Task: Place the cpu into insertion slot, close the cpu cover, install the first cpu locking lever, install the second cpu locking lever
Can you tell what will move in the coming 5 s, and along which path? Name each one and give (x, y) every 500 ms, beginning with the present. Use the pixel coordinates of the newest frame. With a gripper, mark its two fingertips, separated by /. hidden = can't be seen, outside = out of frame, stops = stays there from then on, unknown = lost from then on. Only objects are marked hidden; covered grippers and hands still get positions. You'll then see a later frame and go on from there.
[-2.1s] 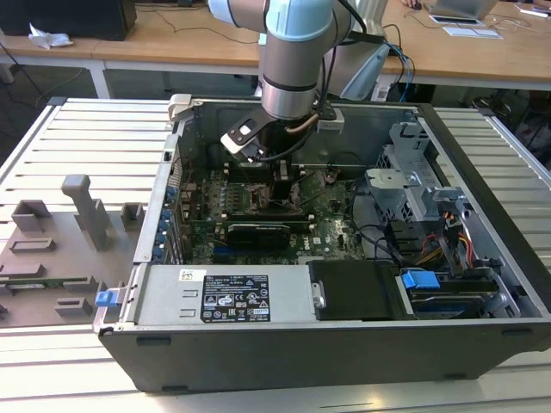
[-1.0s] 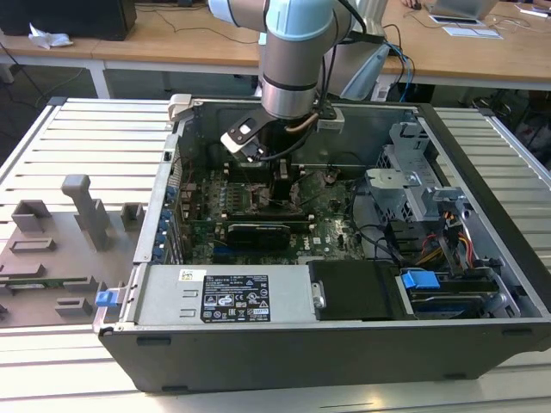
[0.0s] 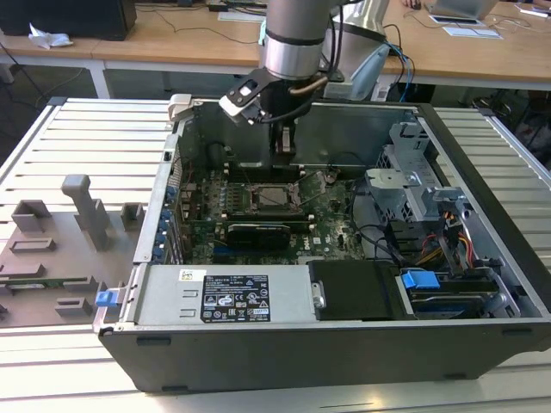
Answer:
gripper: (277, 176)/(276, 171) (278, 156)/(278, 156) (278, 155)/(278, 154) (278, 154)/(278, 154) (282, 154)/(282, 154) (296, 154)/(296, 154) (305, 154)/(305, 154) (314, 154)/(314, 154) (324, 154)/(324, 154) (332, 154)/(332, 154) (337, 154)/(337, 154)

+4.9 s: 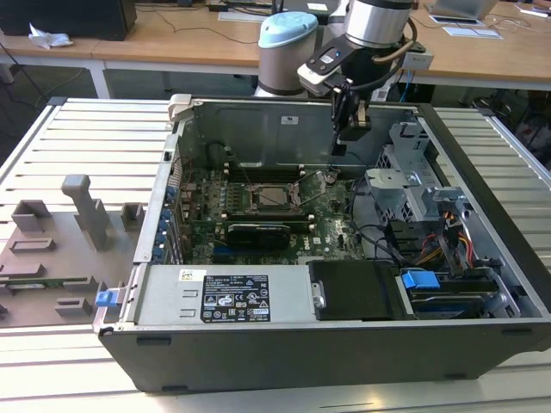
gripper: (336, 154)/(336, 154) (337, 154)/(337, 154) (338, 154)/(337, 154) (341, 155)/(341, 154) (343, 155)/(343, 155) (346, 157)/(346, 157) (345, 161)/(345, 160) (343, 166)/(343, 165) (343, 168)/(343, 167) stops

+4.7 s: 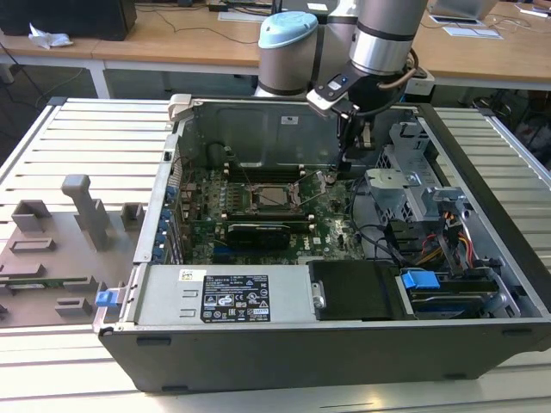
gripper: (342, 170)/(342, 170) (342, 172)/(341, 172) (341, 174)/(341, 174) (341, 176)/(340, 176) (340, 177)/(340, 177) (340, 180)/(339, 179) (339, 182)/(338, 181) (333, 183)/(333, 182) (331, 183)/(330, 182) (325, 182)/(325, 182) (320, 183)/(320, 182)

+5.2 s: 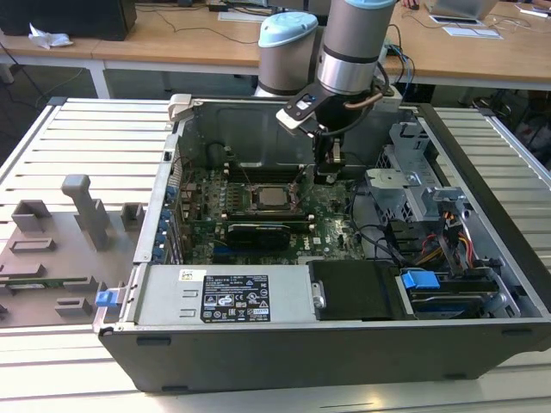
metal CPU socket cover: (301, 183) (301, 183) (299, 182) (298, 182) (298, 182) (297, 182) (297, 182) (296, 182) (295, 182) (294, 182) (283, 188)
gripper: (319, 183)/(319, 182) (317, 183)/(317, 182) (316, 183)/(316, 182) (315, 183)/(315, 183) (314, 183)/(314, 183) (313, 183)/(313, 183) (312, 183)/(312, 183) (310, 184)/(310, 184) (307, 184)/(307, 184) (305, 184)/(305, 184) (302, 184)/(302, 184)

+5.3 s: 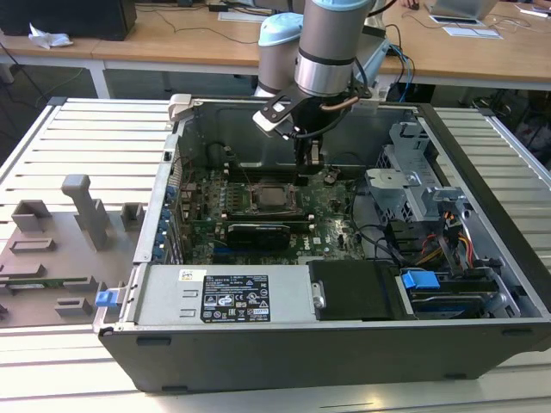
gripper: (300, 184)/(300, 184) (298, 185)/(298, 184) (295, 185)/(295, 185) (293, 185)/(293, 185) (291, 185)/(291, 185) (288, 187)/(288, 186) (283, 189)/(283, 189) (278, 190)/(278, 190) (272, 191)/(272, 191) (264, 193)/(264, 193) (256, 195)/(256, 194)

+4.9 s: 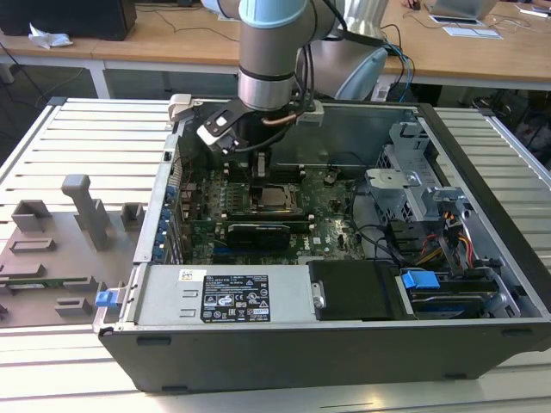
gripper: (258, 194)/(258, 194) (255, 196)/(255, 196) (255, 197)/(255, 197) (259, 198)/(259, 197) (267, 197)/(267, 196) (270, 188)/(270, 188) (270, 185)/(270, 185) (269, 188)/(269, 188) (270, 177)/(270, 177) stops

